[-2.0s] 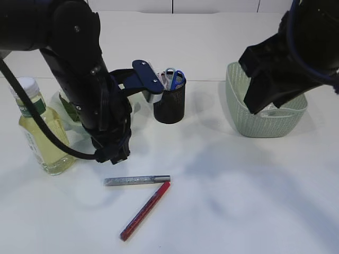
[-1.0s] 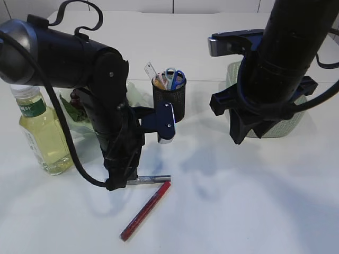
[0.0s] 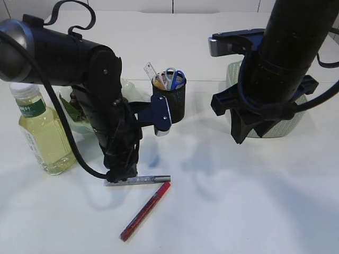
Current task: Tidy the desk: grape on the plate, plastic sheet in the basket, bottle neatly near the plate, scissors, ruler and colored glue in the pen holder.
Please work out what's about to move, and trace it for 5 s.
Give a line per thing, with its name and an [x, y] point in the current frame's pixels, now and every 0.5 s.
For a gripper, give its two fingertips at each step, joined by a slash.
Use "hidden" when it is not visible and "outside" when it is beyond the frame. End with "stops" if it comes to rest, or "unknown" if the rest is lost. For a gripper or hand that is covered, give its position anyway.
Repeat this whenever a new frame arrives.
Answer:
silver glitter glue pen: [137, 180] [137, 180] [137, 180] [137, 180] [137, 180] [137, 180] [137, 180] [137, 180] [137, 183] [139, 185] [145, 170]
robot's left gripper: [132, 160]/[133, 173] [129, 166]/[129, 179] [129, 173]/[129, 186] [132, 170]/[133, 184] [133, 170]/[134, 183] [135, 171]/[136, 184] [136, 173]/[137, 186] [137, 176]/[138, 186] [137, 181]/[138, 187] [140, 184]/[141, 187] [145, 165]/[147, 168]
robot's right gripper: [233, 141]/[252, 135] [226, 135]/[246, 129] [223, 131]/[243, 126] stops

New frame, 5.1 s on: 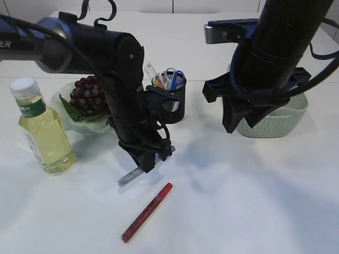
silver glitter glue pen: [147, 166] [149, 160] [153, 126] [162, 75] [173, 48] [183, 36] [180, 35] [178, 41] [178, 47] [178, 52] [178, 62]
robot's left gripper: [147, 165]/[150, 167] [147, 164]/[151, 164] [154, 123]/[158, 123] [161, 77]/[165, 78] [179, 27]/[182, 28] [183, 39]/[186, 40] [181, 38]/[185, 39] [177, 44]/[180, 45] [178, 53]/[181, 54] stops
robot's right gripper: [224, 130]/[243, 125] [224, 130]/[243, 125] [224, 118]/[243, 113] [249, 78]/[263, 71] [251, 77]/[265, 71] [253, 76]/[267, 69] [255, 74]/[269, 67] stops

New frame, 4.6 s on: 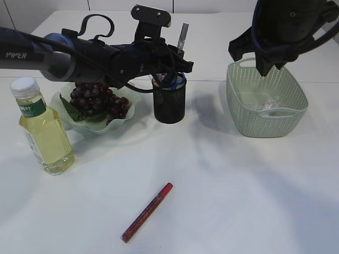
silver glitter glue pen: [179, 54] [178, 65] [177, 76] [176, 87] [176, 87] [176, 87] [176, 87] hidden hidden hidden [176, 87]
robot's left gripper: [177, 54]/[182, 56] [176, 54]/[183, 56] [169, 43]/[177, 45] [141, 48]/[152, 51] [136, 65]/[148, 70] [154, 99]/[166, 104] [146, 118]/[159, 124] [151, 161]/[163, 167] [151, 182]/[164, 189] [152, 190]/[164, 198] [147, 195]/[159, 203]
robot's right gripper: [257, 73]/[271, 66] [257, 73]/[271, 66] [257, 70]/[271, 64] [249, 75]/[263, 70] [280, 58]/[296, 54] outside [323, 127]/[338, 128] [321, 126]/[336, 128] stops

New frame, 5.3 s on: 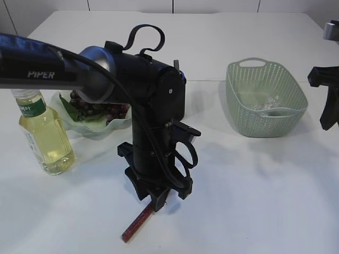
red glitter glue pen: [147, 213] [147, 213] [147, 213] [147, 213] [148, 213] [149, 214] [149, 215] [152, 212] [157, 198] [161, 175] [167, 132]
robot's left gripper: [147, 197]/[159, 206] [149, 202]/[162, 210] [151, 202]/[163, 211] [151, 202]/[163, 211] [151, 203]/[163, 212] [152, 205]/[162, 212] [153, 206]/[161, 212] [155, 208]/[159, 210] [162, 191]/[166, 194] [168, 166]/[172, 169] [170, 124]/[175, 126]

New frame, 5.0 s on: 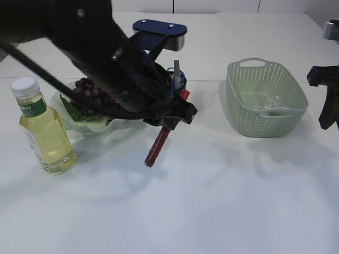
red glitter glue pen: [167, 129] [171, 91] [164, 39] [171, 31] [171, 46] [169, 58] [163, 56] [168, 69] [176, 87] stops
robot's left gripper: [170, 121]/[175, 123] [171, 88]/[176, 89] [163, 38]/[168, 39] [166, 28]/[171, 29] [169, 43]/[174, 44] [168, 52]/[173, 53] [158, 49]/[163, 50] [158, 49]/[164, 50] [160, 50]/[166, 50] [158, 45]/[165, 46] [147, 23]/[161, 24]
robot's right gripper: [319, 125]/[334, 127] [319, 125]/[335, 127] [319, 125]/[335, 127] [321, 125]/[337, 127] [322, 126]/[338, 127] [322, 126]/[338, 127] [322, 125]/[338, 127] [322, 125]/[338, 127] [323, 125]/[338, 127] [323, 125]/[338, 126] [324, 119]/outside

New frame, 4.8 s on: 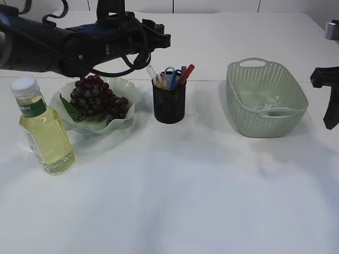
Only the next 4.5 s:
robot's left gripper: [152, 31]/[162, 32] [137, 13]/[157, 14] outside outside outside outside stops
robot's right gripper: [324, 125]/outside [308, 115]/[335, 114] [287, 104]/[318, 102] [303, 71]/[336, 73] outside outside stops

